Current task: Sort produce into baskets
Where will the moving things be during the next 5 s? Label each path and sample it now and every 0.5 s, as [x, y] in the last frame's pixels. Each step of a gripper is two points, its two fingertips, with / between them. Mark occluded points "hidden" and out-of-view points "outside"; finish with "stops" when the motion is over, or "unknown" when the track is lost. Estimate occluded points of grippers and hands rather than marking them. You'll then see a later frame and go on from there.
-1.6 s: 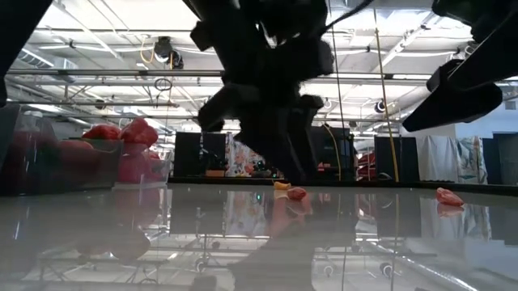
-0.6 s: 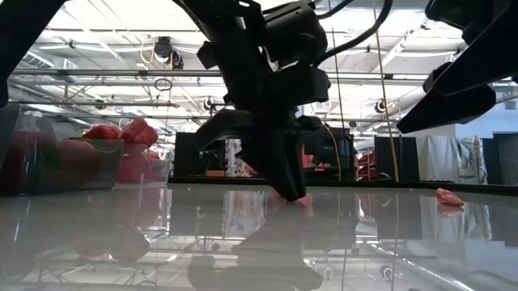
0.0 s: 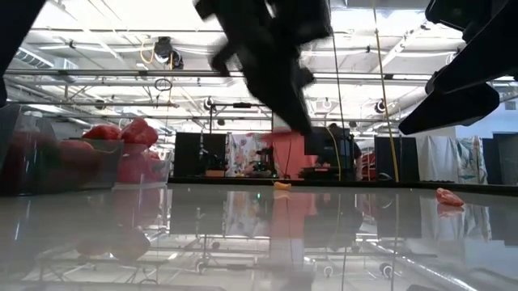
robot's left gripper: [312, 139]/[312, 139] outside outside outside outside [229, 79]/[228, 76] [273, 156]/[274, 159] [288, 172]/[286, 176] [275, 171]/[274, 175] [269, 181]/[260, 187] [283, 180]/[269, 187]
robot's right gripper: [432, 91]/[401, 131] [414, 85]/[390, 120] [392, 71]/[379, 107] [377, 58]/[367, 97] [378, 61]/[365, 98] [362, 73]/[356, 104] [384, 99]/[372, 125] [383, 124]/[370, 133] [400, 139]/[379, 145] [398, 136]/[379, 145] [389, 137]/[373, 144]

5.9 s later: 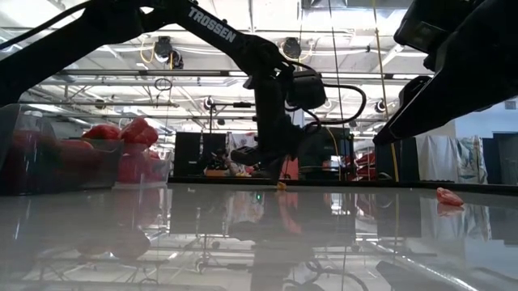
small orange fruit segment: [281, 186] [283, 186] [283, 187] [283, 187] [283, 187] hidden [172, 91] hidden hidden hidden hidden
robot's left gripper: [276, 181]/[274, 182] [279, 172]/[278, 172] [219, 121]/[219, 121] [202, 60]/[202, 60] outside outside [207, 10]/[207, 9] [180, 18]/[181, 18] [169, 17]/[169, 17] [166, 12]/[166, 12] outside
robot's right gripper: [389, 135]/[375, 145] [394, 136]/[377, 147] [320, 117]/[334, 130] [265, 147]/[291, 153] [269, 195]/[290, 195] [230, 164]/[232, 166] [45, 59]/[48, 61] outside outside outside [427, 80]/[368, 114]

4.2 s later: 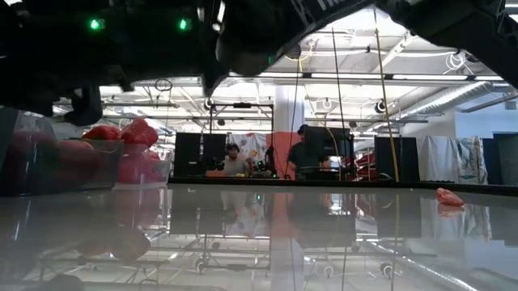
robot's left gripper: [169, 17]/[169, 17] [166, 12]/[167, 12] [192, 4]/outside [207, 3]/outside [97, 33]/[67, 3] [48, 36]/[13, 10] [21, 30]/outside [36, 52]/[5, 37] [88, 34]/[76, 28] [82, 58]/[75, 57] [81, 59]/[74, 58]
robot's right gripper: outside [66, 44]/[88, 97] outside/[455, 93] outside outside outside outside outside outside outside outside

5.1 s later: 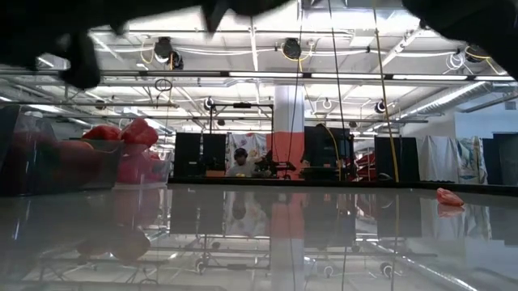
small red fruit segment: [449, 197] [449, 197] [449, 197] [449, 197] [444, 194] [436, 188] [428, 183] hidden hidden hidden hidden
robot's right gripper: outside [198, 92]/[207, 102] [381, 101]/[357, 102] [472, 156]/[441, 156] [462, 182]/[430, 180] [471, 206]/[441, 202] [432, 187]/[428, 186] outside outside outside outside

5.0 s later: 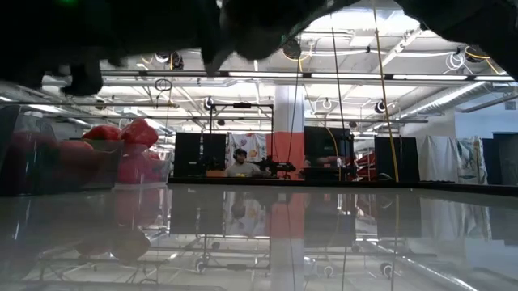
robot's left gripper: [76, 62]/[68, 59] [110, 26]/[108, 17] [213, 19]/[214, 14] outside outside outside [118, 5]/outside [121, 29]/[113, 18] [130, 72]/[125, 64] [129, 80]/[122, 71] [129, 81]/[122, 71]
robot's right gripper: outside outside outside [246, 2]/[245, 5] [248, 26]/[248, 26] [297, 31]/[297, 31] [343, 64]/[343, 64] [373, 108]/[373, 108] [380, 114]/[380, 115] stops

